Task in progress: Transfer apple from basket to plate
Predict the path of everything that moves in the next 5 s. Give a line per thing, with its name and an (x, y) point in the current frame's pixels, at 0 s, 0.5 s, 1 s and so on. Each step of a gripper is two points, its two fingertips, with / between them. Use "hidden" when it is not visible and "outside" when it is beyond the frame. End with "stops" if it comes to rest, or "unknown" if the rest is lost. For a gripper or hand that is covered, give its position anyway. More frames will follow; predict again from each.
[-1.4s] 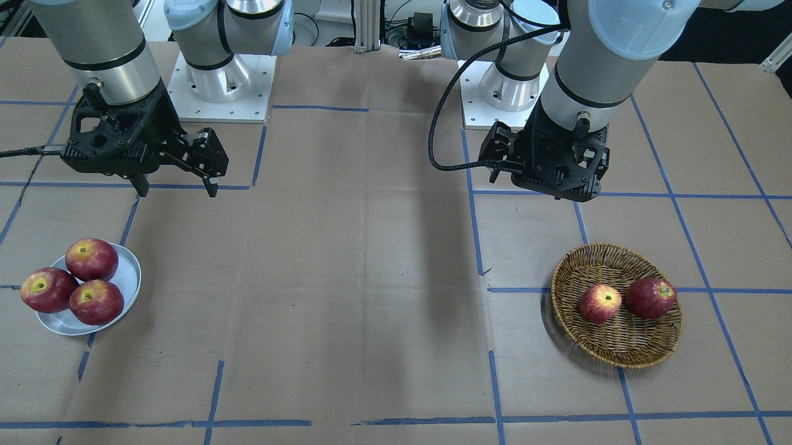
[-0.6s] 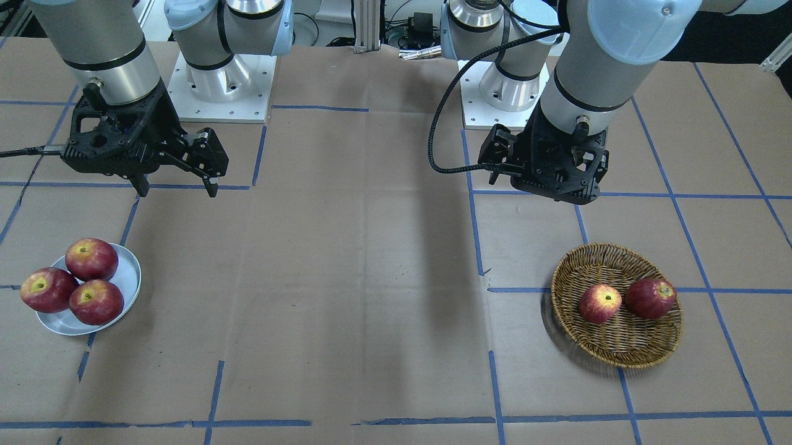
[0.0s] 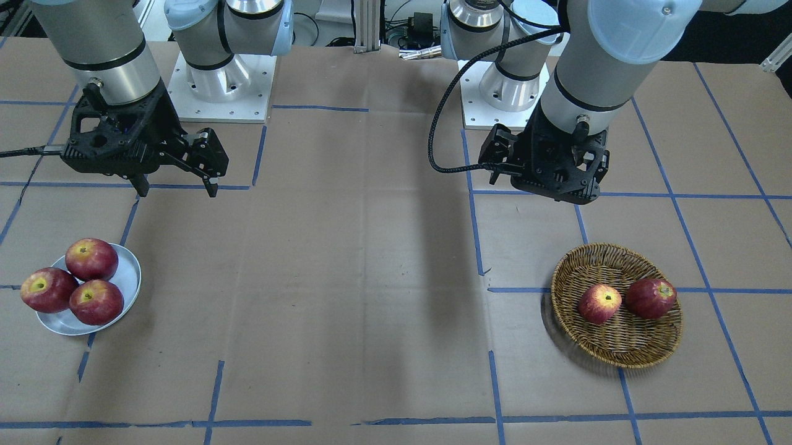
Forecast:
red-yellow apple: (600, 303) (600, 303) (600, 303) (600, 303) (600, 303) (600, 303) (600, 303) (600, 303) (601, 304) (588, 295) (543, 265)
robot's left gripper: (554, 196)/(495, 180) (554, 197)/(495, 181) (558, 193)/(499, 177) (588, 239)/(534, 217) (636, 285)/(588, 257) (632, 300)/(590, 270) (623, 319)/(583, 290) (614, 319)/(575, 291) (608, 315)/(572, 290) (613, 308)/(589, 292) (577, 280)/(550, 268)

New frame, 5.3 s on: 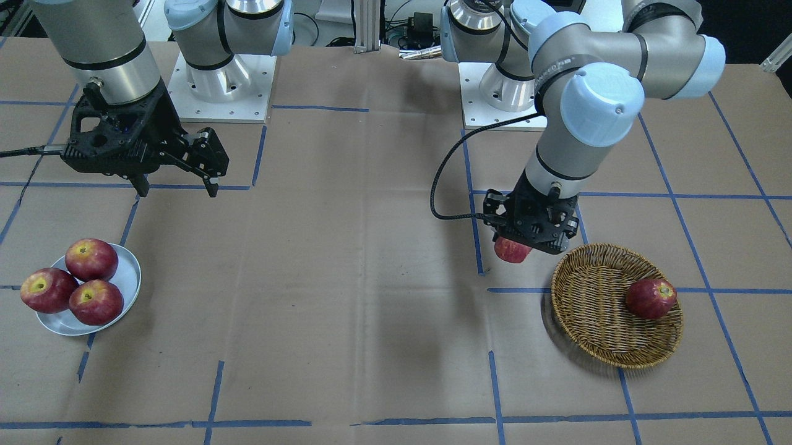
red-yellow apple: (512, 245) (458, 223) hidden hidden hidden hidden (364, 282) stops
robot's left gripper: (527, 250)/(499, 239) (470, 223)/(442, 216) (420, 223)/(394, 219) (387, 257)/(362, 254) (380, 279)/(356, 276) (379, 282)/(348, 277) (413, 249)/(365, 241) (496, 174)/(438, 165) (548, 155)/(490, 143) (555, 161)/(497, 149) (555, 165)/(497, 152)
robot's right gripper: (213, 192)/(150, 192) (213, 192)/(150, 192) (213, 193)/(150, 193) (213, 193)/(150, 193) (212, 194)/(150, 193) (212, 194)/(149, 192) (212, 194)/(148, 192) (228, 196)/(166, 194) (309, 224)/(251, 223) (363, 255)/(311, 252) (387, 278)/(340, 276)

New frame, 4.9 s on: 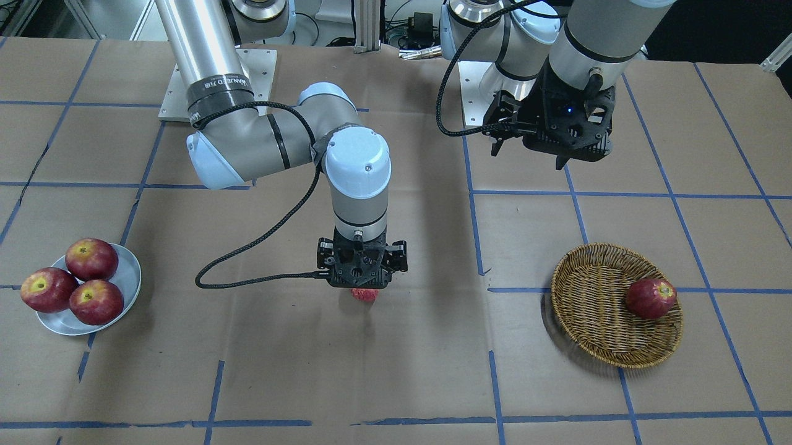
red-yellow apple: (364, 282) (362, 283) (360, 285) (308, 282) (199, 274) (106, 268) (27, 265) (50, 271) (58, 272) stops
robot's right gripper: (386, 275)/(339, 273) (383, 284)/(341, 283) (375, 287)/(347, 286) (348, 286)/(322, 284) (231, 274)/(200, 272) (106, 267)/(72, 269) (53, 266)/(21, 270) (70, 272)/(40, 277) (72, 278)/(41, 283) (75, 267)/(21, 274) (72, 238)/(9, 246)

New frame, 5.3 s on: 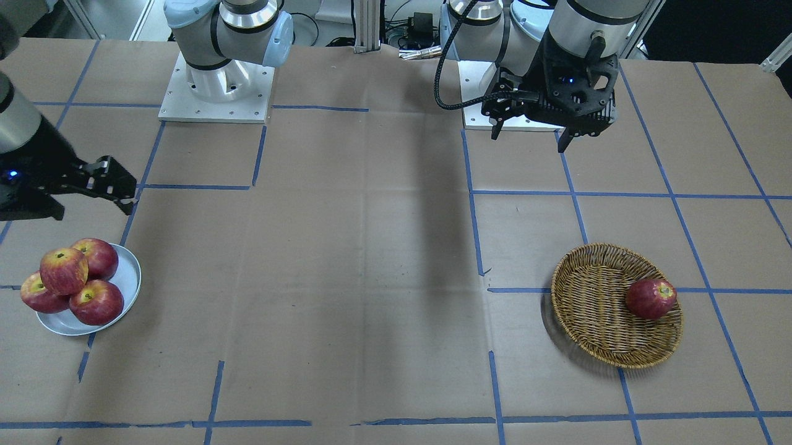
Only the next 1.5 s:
robot's right gripper: (128, 211)/(63, 215) (198, 182)/(136, 182) (206, 177)/(143, 176) (205, 176)/(142, 176)

